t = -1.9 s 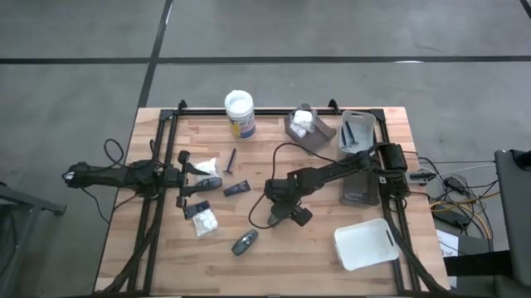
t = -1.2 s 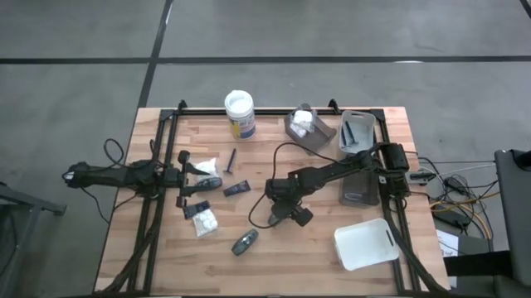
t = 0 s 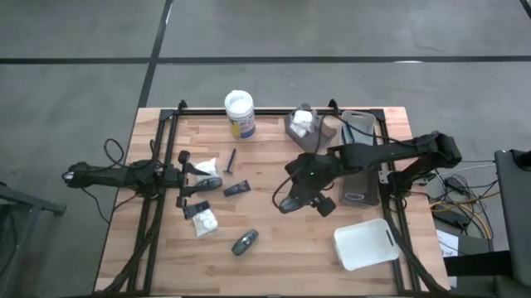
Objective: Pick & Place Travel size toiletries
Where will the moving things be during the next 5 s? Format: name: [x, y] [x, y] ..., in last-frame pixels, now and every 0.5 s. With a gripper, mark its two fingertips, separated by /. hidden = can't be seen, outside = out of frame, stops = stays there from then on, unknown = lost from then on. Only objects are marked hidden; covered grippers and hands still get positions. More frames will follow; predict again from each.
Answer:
dark gray deodorant stick: [292, 203] [304, 190] [321, 178] [334, 172] [345, 171] [350, 173] [352, 175] [354, 177] [354, 181] [352, 184] [352, 185]
robot's right gripper: [298, 206]/[291, 197] [310, 197]/[303, 187] [325, 186]/[321, 175] [337, 179]/[336, 169] [346, 183]/[348, 174] [354, 176]/[360, 170] [358, 176]/[367, 173] [357, 179]/[367, 176] [356, 179]/[366, 175] [352, 181]/[361, 177] [350, 183]/[361, 177]

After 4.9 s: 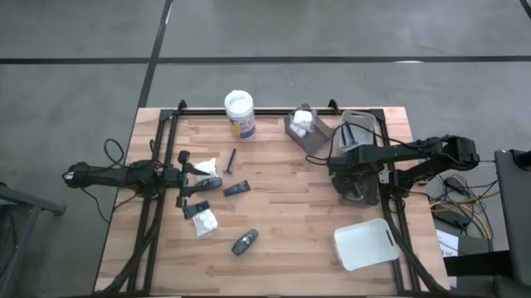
robot's right gripper: [350, 183]/[361, 177] [348, 185]/[361, 179] [347, 185]/[361, 178] [347, 189]/[360, 182] [341, 191]/[351, 185] [323, 189]/[330, 183] [308, 189]/[313, 183] [296, 204]/[299, 196] [274, 233]/[269, 219] [252, 239]/[246, 228] [249, 239]/[243, 227]

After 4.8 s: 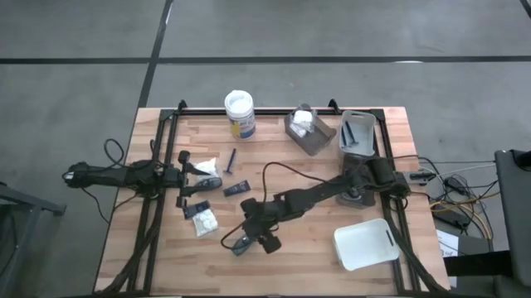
robot's left gripper: [211, 176]/[210, 187] [211, 176]/[210, 187] [211, 176]/[210, 187] [211, 176]/[210, 187] [211, 176]/[210, 187] [211, 175]/[210, 186] [211, 175]/[210, 185] [215, 187]/[214, 197] [219, 210]/[217, 221] [222, 225]/[219, 236] [238, 236]/[233, 245]
robot's right gripper: [249, 241]/[243, 230] [249, 239]/[244, 228] [249, 241]/[243, 228] [250, 242]/[242, 227] [267, 235]/[260, 222] [289, 224]/[285, 213] [312, 212]/[308, 203] [313, 206]/[311, 199] stops

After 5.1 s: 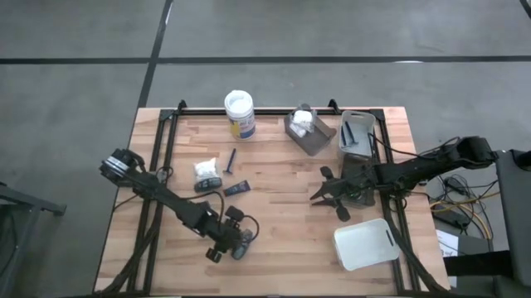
dark gray deodorant stick: [242, 244] [261, 250] [267, 246] [267, 246] [269, 246] [283, 235] stops
robot's left gripper: [240, 237]/[235, 246] [259, 238]/[256, 248] [270, 229]/[267, 239] [252, 258]/[245, 267] [256, 260]/[249, 269] [273, 239]/[267, 248] [280, 215]/[276, 226] [255, 203]/[252, 214] [233, 203]/[230, 213] [230, 199]/[227, 210] [227, 194]/[225, 205]
robot's right gripper: [312, 205]/[310, 200] [312, 206]/[310, 200] [312, 207]/[309, 199] [312, 207]/[309, 198] [312, 206]/[310, 199] [312, 205]/[310, 201] [311, 204]/[311, 202] [311, 204]/[310, 201] [311, 205]/[309, 200] [308, 204]/[305, 196] [306, 219]/[299, 206]

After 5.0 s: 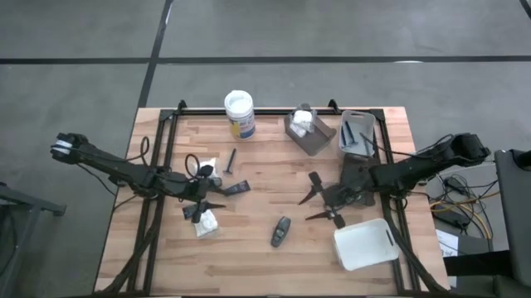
dark gray deodorant stick: [281, 232] [281, 232] [281, 232] [281, 232] [279, 232] [278, 233] [283, 232] [288, 224] [298, 212] [311, 197] [325, 182]
robot's right gripper: [306, 219]/[299, 206] [286, 230]/[277, 215] [285, 238]/[272, 225] [290, 233]/[279, 223] [288, 231]/[279, 222] [287, 231]/[279, 223] [293, 231]/[285, 224] [297, 224]/[291, 216] [309, 215]/[303, 206] [322, 198]/[320, 188] [332, 190]/[335, 183]

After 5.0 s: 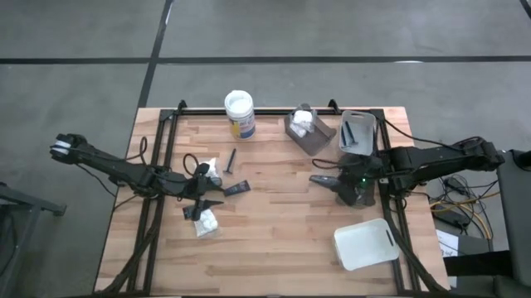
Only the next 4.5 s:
dark gray deodorant stick: [325, 182] [344, 179] [363, 175] stops
robot's right gripper: [332, 190]/[335, 183] [346, 194]/[351, 189] [369, 182]/[378, 180] [369, 183]/[379, 182] [369, 183]/[380, 182] [365, 183]/[375, 181] [361, 183]/[374, 181] [359, 184]/[373, 181] [347, 177]/[362, 173] [312, 174]/[321, 165]

